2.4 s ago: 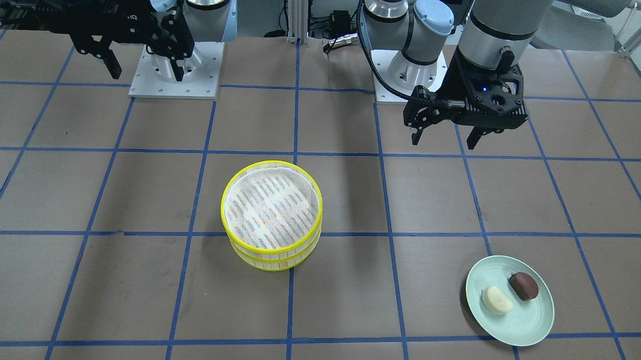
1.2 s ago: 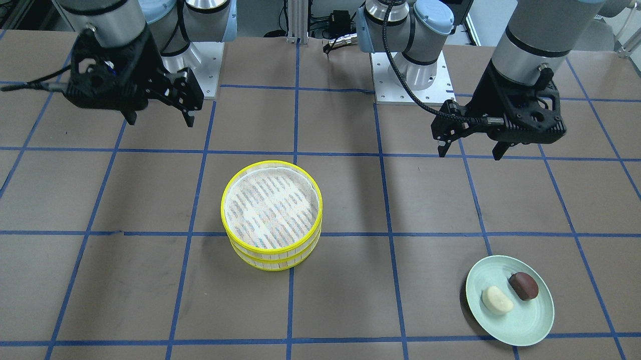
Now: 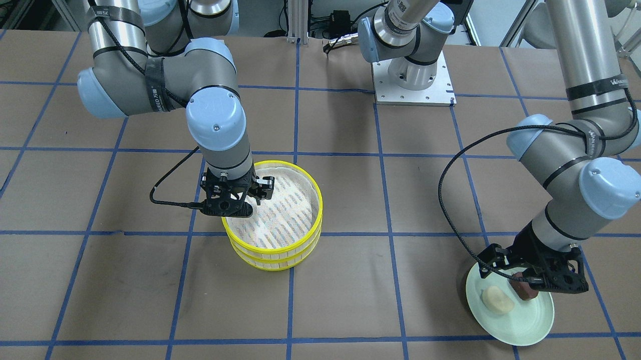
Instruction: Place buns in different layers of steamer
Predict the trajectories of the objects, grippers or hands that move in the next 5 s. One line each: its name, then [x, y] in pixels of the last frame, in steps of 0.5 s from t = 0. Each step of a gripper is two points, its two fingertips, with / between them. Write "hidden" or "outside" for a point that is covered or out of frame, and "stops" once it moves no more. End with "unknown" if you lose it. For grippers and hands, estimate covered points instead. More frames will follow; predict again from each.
yellow-rimmed steamer layer: [272, 210] [272, 210] [272, 210] [248, 198] [200, 174] [152, 150] [124, 135] [121, 130] [118, 127] [119, 127] [182, 158]
white bun: [497, 300] [497, 300] [497, 300] [482, 293] [451, 279] [421, 266] [385, 249] [342, 229] [309, 214] [310, 217] hidden
robot's left gripper: [522, 276]/[482, 273] [521, 299]/[482, 295] [516, 302]/[485, 299] [503, 302]/[499, 302] [510, 292]/[506, 291] [453, 268]/[450, 268] [367, 241]/[364, 242] [308, 211]/[305, 211] [306, 204]/[286, 204] [318, 204]/[279, 203] [386, 234]/[344, 230]
robot's right gripper: [257, 199]/[230, 197] [259, 199]/[225, 197] [247, 203]/[214, 203] [239, 206]/[219, 206] [220, 188]/[216, 188] [119, 144]/[114, 144] [56, 130]/[52, 130] [58, 126]/[53, 127] [60, 126]/[56, 126] [61, 125]/[57, 125] [105, 144]/[101, 144]

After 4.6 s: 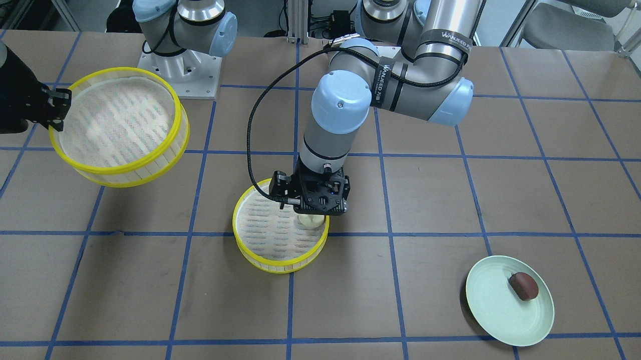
yellow-rimmed steamer layer: [119, 127] [193, 164] [266, 201] [285, 213] [285, 214] [282, 213] [281, 211] stops
brown bun: [524, 286] [524, 286] [524, 286] [524, 286] [524, 286] [524, 287] [526, 289] [528, 290] [516, 288] [462, 273] [382, 242]
robot's left gripper: [325, 208]/[285, 206] [397, 238]/[355, 234] [488, 259]/[446, 253] [532, 277]/[492, 272] [536, 283]/[497, 278] [542, 288]/[504, 281] [540, 290]/[504, 283] [525, 290]/[514, 288] [528, 294]/[523, 293] [465, 276]/[461, 276] [373, 238]/[369, 239]
robot's right gripper: [62, 126]/[58, 126] [120, 150]/[116, 150] [222, 193]/[219, 192] [239, 207]/[236, 207] [238, 208]/[234, 208] [231, 209]/[228, 209] [230, 208]/[227, 208] [236, 205]/[222, 206] [232, 165]/[185, 167] [186, 111]/[132, 113] [169, 102]/[115, 104]

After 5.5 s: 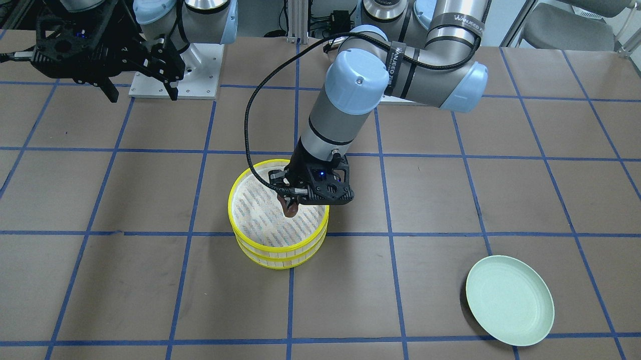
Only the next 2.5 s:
robot's left gripper: [294, 205]/[290, 205] [294, 199]/[268, 199] [312, 201]/[270, 200] [383, 218]/[339, 215] [471, 190]/[423, 184] [490, 144]/[440, 138]
robot's right gripper: [175, 98]/[121, 100] [195, 96]/[142, 99] [197, 95]/[144, 102] [197, 95]/[144, 101] [172, 101]/[118, 104] [166, 101]/[113, 103]

